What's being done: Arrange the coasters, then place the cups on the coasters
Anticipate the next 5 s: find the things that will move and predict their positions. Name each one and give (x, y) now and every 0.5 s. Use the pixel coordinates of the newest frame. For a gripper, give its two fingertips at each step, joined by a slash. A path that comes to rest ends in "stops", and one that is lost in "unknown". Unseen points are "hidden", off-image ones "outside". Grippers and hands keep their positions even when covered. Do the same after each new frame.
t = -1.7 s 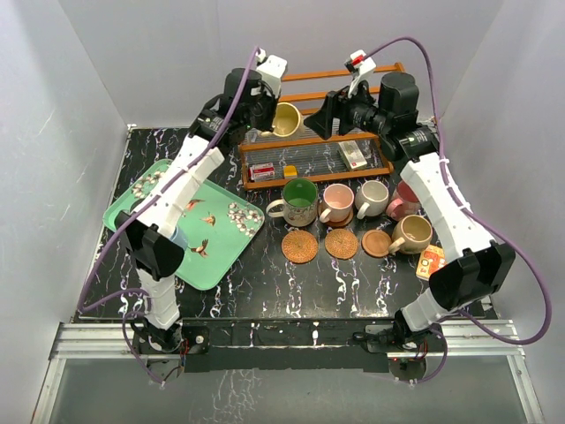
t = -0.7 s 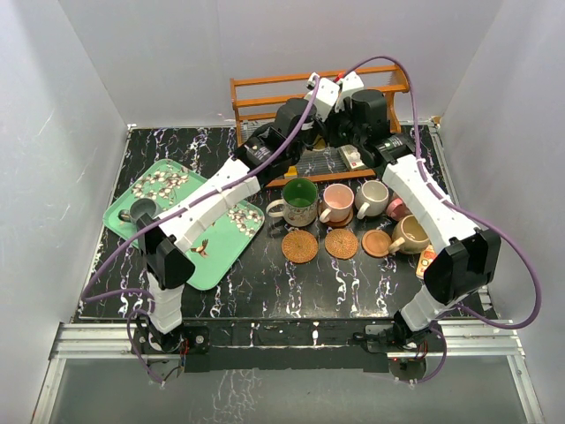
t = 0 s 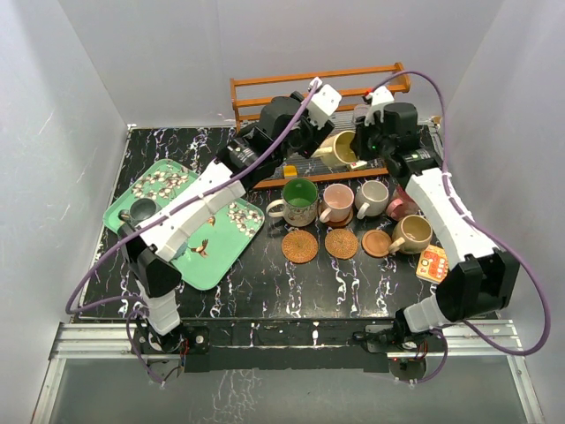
yellow mug: (338, 149) (358, 186) (367, 216) (371, 229) (374, 234) (378, 236) stops
robot's left gripper: (299, 118)/(316, 133) (246, 102)/(274, 120) (220, 107)/(251, 122) (217, 112)/(249, 128) (213, 115)/(244, 130) (212, 114)/(243, 129) (212, 115)/(243, 130) stops
robot's right gripper: (352, 144)/(356, 143) (368, 173)/(372, 171) (373, 203)/(376, 200) (372, 218)/(373, 215) (376, 224)/(378, 221) (380, 223)/(381, 220) (381, 225)/(382, 222) stops

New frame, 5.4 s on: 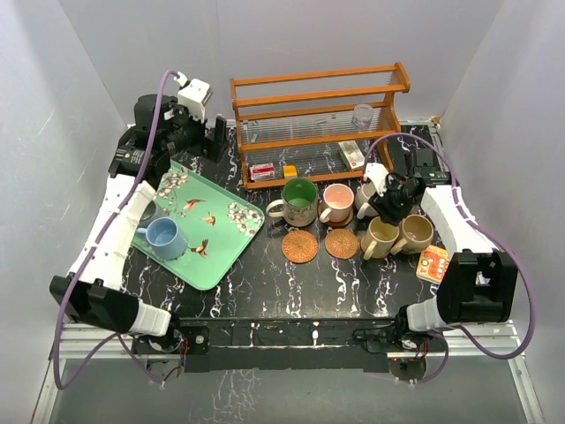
dark grey mug: (144, 214) (144, 214) (144, 214) (144, 214) (145, 213) (149, 208) (175, 190) (203, 171) (265, 176) (312, 194) (332, 213)
robot's left gripper: (198, 129)/(229, 143) (143, 164)/(176, 172) (117, 184)/(139, 191) (128, 196)/(141, 208) (145, 203)/(150, 211) (149, 205)/(151, 207) (155, 190)/(157, 192) (186, 157)/(189, 160) (259, 163)/(261, 166) (307, 182)/(309, 185) (327, 201)/(329, 204)
robot's right gripper: (383, 220)/(390, 209) (369, 207)/(381, 192) (354, 212)/(365, 197) (351, 217)/(362, 203) (349, 217)/(360, 203) (348, 218)/(360, 205) (349, 218)/(360, 205) (349, 213)/(362, 202) (369, 208)/(386, 201) (390, 200)/(409, 196) (397, 198)/(416, 194)

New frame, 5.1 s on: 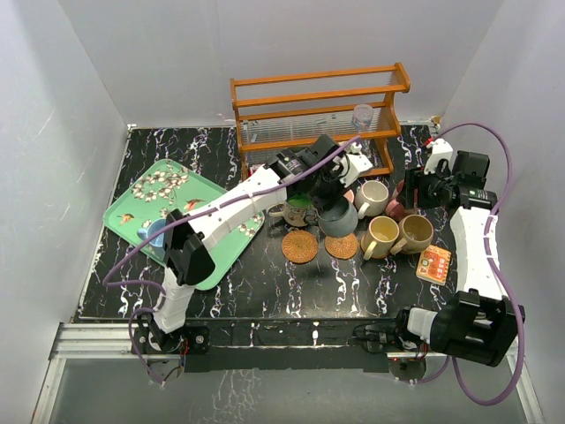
dark grey mug: (336, 217) (345, 230) (347, 234) (350, 238) (345, 237) stops
robot's left gripper: (330, 204)/(332, 208) (336, 215)/(339, 218) (330, 215)/(333, 218) (335, 224)/(338, 227) stops

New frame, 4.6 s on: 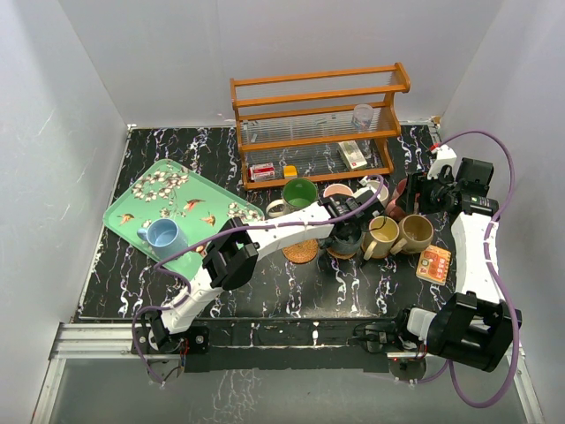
robot's left gripper: (332, 225)/(336, 228) (332, 225)/(337, 229) (332, 223)/(340, 230) (334, 223)/(343, 232) (332, 223)/(342, 234) (325, 230)/(334, 245) (320, 225)/(330, 240) (324, 232)/(333, 247) (323, 243)/(332, 258) stops

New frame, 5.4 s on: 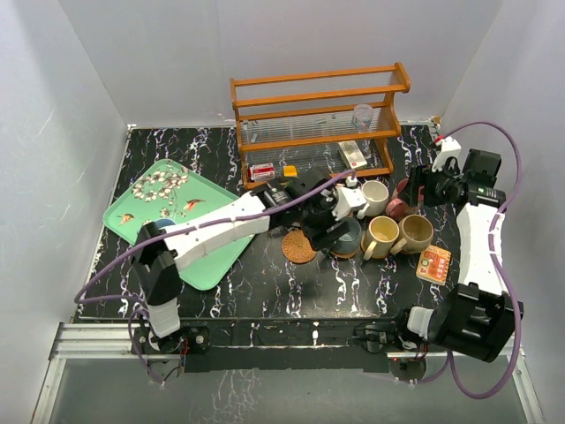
light blue mug: (165, 238) (165, 238) (165, 238) (165, 238) (165, 238) (175, 233) (211, 223) (267, 229) (287, 234) (292, 238) (296, 242)
robot's left gripper: (320, 224)/(329, 245) (226, 166)/(250, 181) (145, 194)/(170, 205) (153, 210)/(165, 226) (165, 217)/(168, 226) (170, 225)/(171, 226) (212, 204)/(213, 206) (264, 215)/(266, 217) (277, 221)/(279, 222) (281, 226)/(283, 228) (283, 230)/(285, 231)
robot's right gripper: (399, 194)/(421, 191) (388, 187)/(409, 181) (383, 187)/(404, 179) (382, 190)/(403, 181) (382, 192)/(403, 183) (382, 192)/(403, 183) (382, 192)/(403, 183) (383, 192)/(405, 183) (386, 193)/(408, 185) stops

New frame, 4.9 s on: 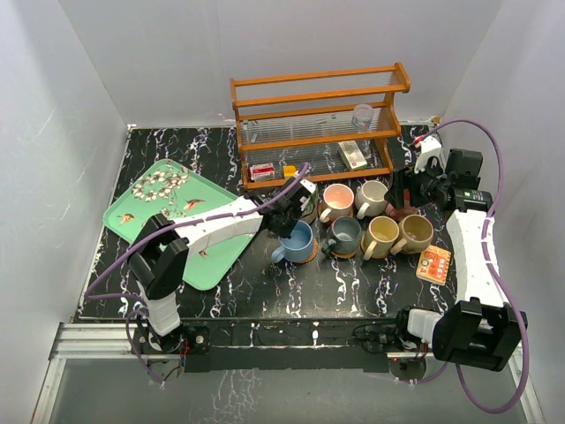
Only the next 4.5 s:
robot's left gripper: (282, 230)/(284, 231) (287, 230)/(289, 231) (286, 230)/(288, 231) (287, 228)/(291, 231) (286, 223)/(297, 232) (245, 182)/(270, 197) (141, 136)/(177, 135) (125, 134)/(164, 136) (131, 147)/(169, 150) (131, 151)/(168, 153)
robot's right gripper: (386, 195)/(408, 187) (386, 196)/(408, 188) (386, 196)/(408, 188) (386, 196)/(408, 188) (386, 195)/(408, 188) (395, 169)/(427, 160) (404, 155)/(439, 151) (405, 138)/(442, 132) (405, 142)/(444, 134) (404, 147)/(442, 139)

